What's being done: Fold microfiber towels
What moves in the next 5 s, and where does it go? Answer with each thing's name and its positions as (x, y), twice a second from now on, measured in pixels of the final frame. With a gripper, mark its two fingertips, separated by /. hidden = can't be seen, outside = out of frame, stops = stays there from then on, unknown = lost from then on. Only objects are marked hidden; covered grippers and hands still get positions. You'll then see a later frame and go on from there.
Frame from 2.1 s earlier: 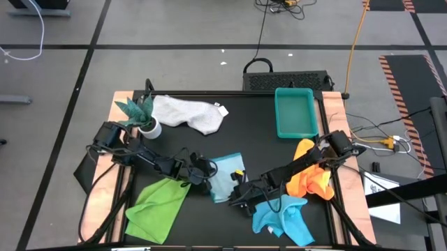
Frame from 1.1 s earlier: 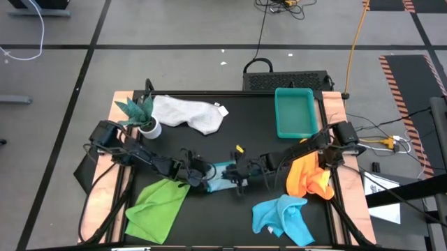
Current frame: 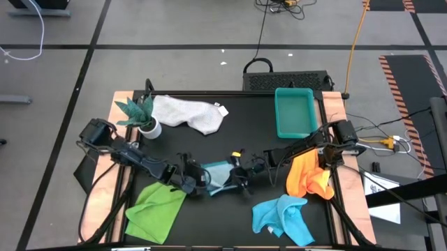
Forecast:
pale blue microfiber towel: (220, 177) (221, 172) (222, 171) (222, 169) (223, 167) (223, 167) (226, 162) (229, 162) stops
left gripper: (203, 188)/(204, 184) (203, 185)/(204, 181) (203, 183)/(201, 171) (204, 180)/(201, 164) (205, 174)/(207, 160) (208, 169)/(212, 162) (209, 168)/(211, 161) (213, 166)/(218, 156) stops
right gripper: (224, 187)/(223, 184) (219, 169)/(219, 167) (219, 165)/(219, 162) (220, 161)/(219, 159) (221, 160)/(220, 158) (233, 162)/(228, 152) (242, 160)/(235, 147) (245, 161)/(236, 150) (246, 161)/(240, 150) (248, 162)/(243, 151) (249, 165)/(244, 154)

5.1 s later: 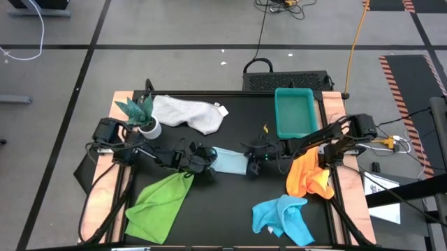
pale blue microfiber towel: (230, 162) (230, 163) (230, 163) (229, 163) (230, 160) (232, 160) (234, 162) (235, 167) (236, 169) stops
left gripper: (212, 162)/(217, 155) (213, 162)/(218, 155) (216, 162)/(220, 156) (221, 160)/(224, 158) (219, 157)/(222, 154) (214, 156)/(217, 151) (214, 160)/(217, 154) (215, 169)/(216, 164) stops
right gripper: (249, 166)/(244, 154) (249, 165)/(245, 159) (245, 166)/(243, 162) (239, 168)/(237, 166) (247, 158)/(245, 154) (250, 161)/(248, 157) (245, 171)/(244, 165) (236, 174)/(235, 167) (224, 168)/(223, 160) (220, 168)/(219, 162) (220, 170)/(219, 165)

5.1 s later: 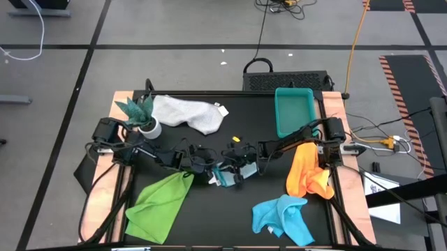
left gripper: (215, 169)/(217, 165) (207, 179)/(213, 166) (208, 181)/(214, 167) (212, 181)/(216, 167) (215, 180)/(218, 167) (214, 178)/(218, 166) (213, 175)/(216, 164) (214, 173)/(216, 164) (216, 173)/(217, 167) stops

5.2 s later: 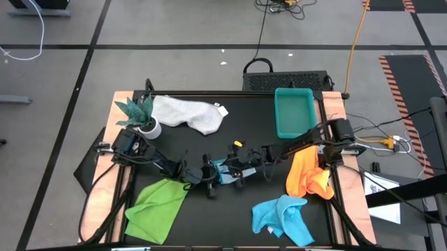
left gripper: (218, 175)/(219, 171) (217, 175)/(219, 171) (217, 175)/(219, 171) (217, 175)/(219, 171) (217, 176)/(219, 172) (217, 176)/(219, 172) (216, 177)/(217, 171) (212, 180)/(215, 171) (214, 182)/(218, 170) (214, 181)/(217, 169) (208, 178)/(213, 165)
right gripper: (221, 174)/(219, 165) (222, 170)/(220, 165) (221, 167)/(219, 165) (219, 167)/(218, 162) (223, 169)/(220, 160) (225, 170)/(223, 164) (226, 173)/(226, 168) (228, 182)/(229, 175) (226, 181)/(227, 175) (223, 172)/(225, 168) (223, 169)/(225, 166)

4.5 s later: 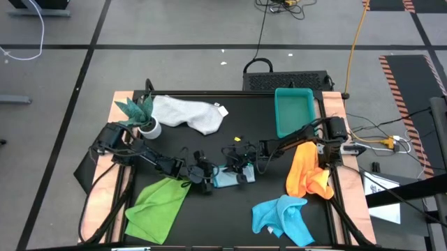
pale blue microfiber towel: (233, 175) (232, 174) (233, 171) (234, 169) (235, 166) (237, 164) (238, 163) (239, 164) (242, 162) (251, 154) (268, 137)
right gripper: (223, 172)/(225, 168) (223, 169)/(225, 166) (227, 169)/(228, 166) (230, 169)/(231, 165) (233, 167)/(234, 162) (236, 161)/(235, 152) (240, 160)/(239, 150) (244, 161)/(244, 152) (246, 160)/(246, 154) (251, 151)/(250, 148) (260, 134)/(259, 131)

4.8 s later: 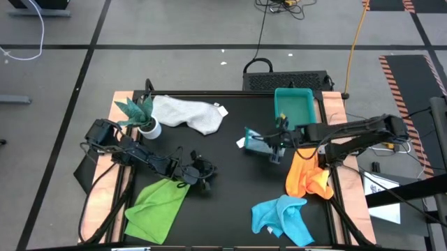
pale blue microfiber towel: (263, 144) (274, 126) (285, 109) (291, 104) stops
right gripper: (256, 140)/(254, 137) (266, 126)/(265, 122) (277, 111)/(276, 107) (281, 107)/(281, 102) (282, 108)/(281, 103) (283, 107)/(281, 100) (284, 107)/(281, 99) (283, 111)/(280, 101) (280, 115)/(277, 104) (287, 113)/(285, 103) (289, 113)/(287, 103)

